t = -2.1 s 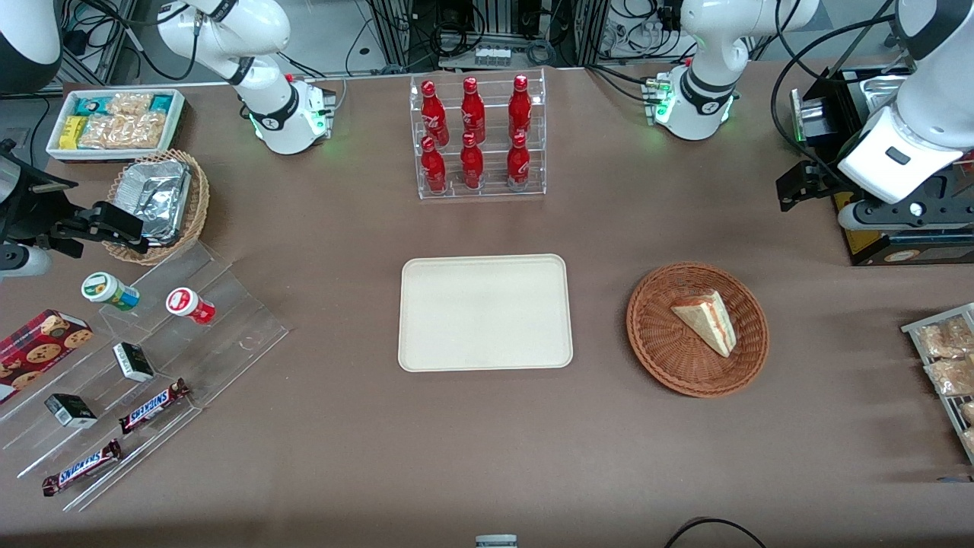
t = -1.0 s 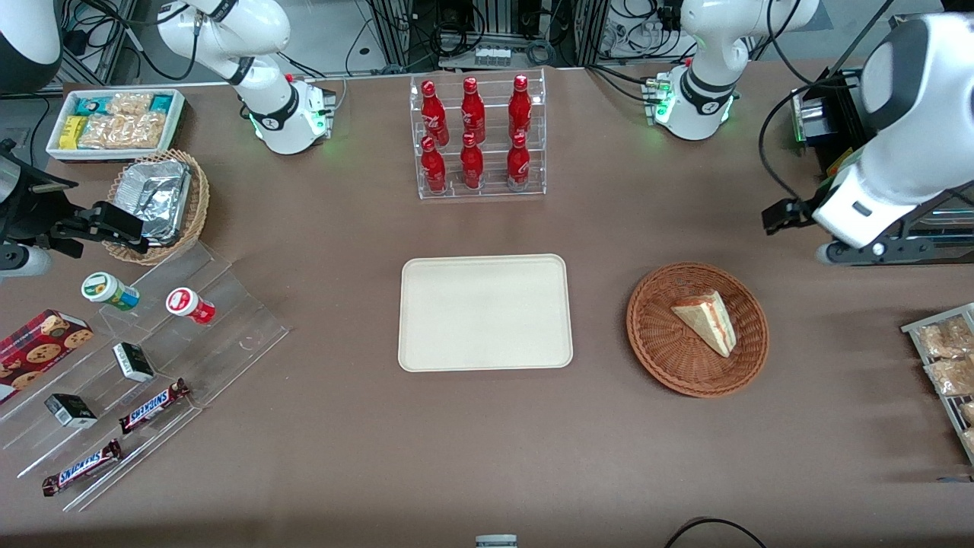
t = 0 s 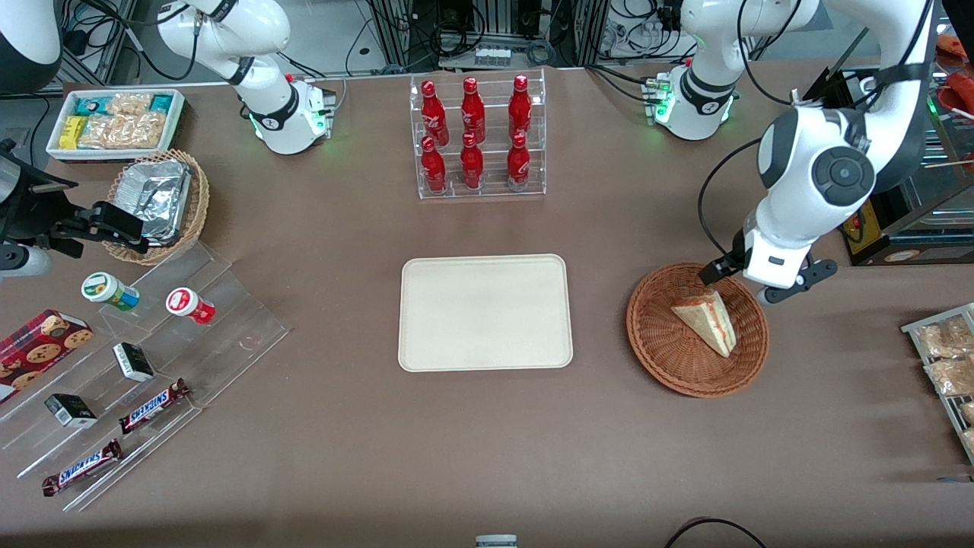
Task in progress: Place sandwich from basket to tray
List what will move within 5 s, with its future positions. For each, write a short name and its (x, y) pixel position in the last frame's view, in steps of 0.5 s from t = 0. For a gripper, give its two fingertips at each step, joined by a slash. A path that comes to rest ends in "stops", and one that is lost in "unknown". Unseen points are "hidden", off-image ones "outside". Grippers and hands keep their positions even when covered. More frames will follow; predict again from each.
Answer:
triangular sandwich: (706, 321) (706, 321) (706, 321) (706, 322) (709, 324) (713, 321) (673, 318) (607, 306) (558, 305) (524, 312) (519, 313)
gripper: (711, 280)/(751, 259) (701, 302)/(738, 282) (707, 312)/(737, 291) (715, 311)/(723, 303) (719, 311)/(722, 308) (725, 308)/(727, 306) (679, 300)/(682, 298) (609, 276)/(612, 276) (557, 281)/(560, 280) (527, 294)/(531, 294) (524, 296)/(527, 296)

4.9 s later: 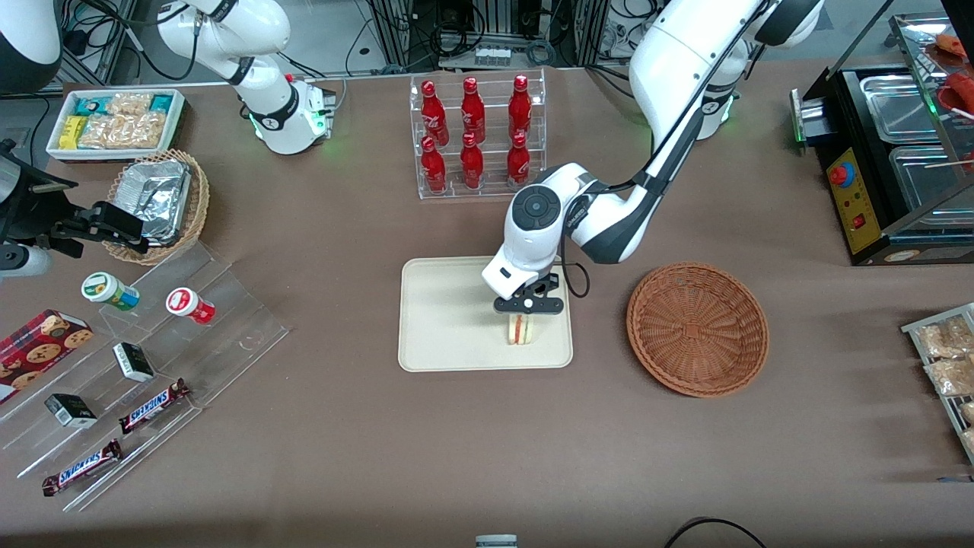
gripper: (524, 296)/(527, 296) (515, 298)/(534, 298) (498, 302)/(540, 299) (510, 315)/(552, 309) (560, 349)/(602, 336) (621, 367)/(661, 348) (688, 365)/(731, 345) (722, 316)/(773, 297) (765, 252)/(824, 237) (792, 217)/(856, 210) (821, 201)/(891, 191)

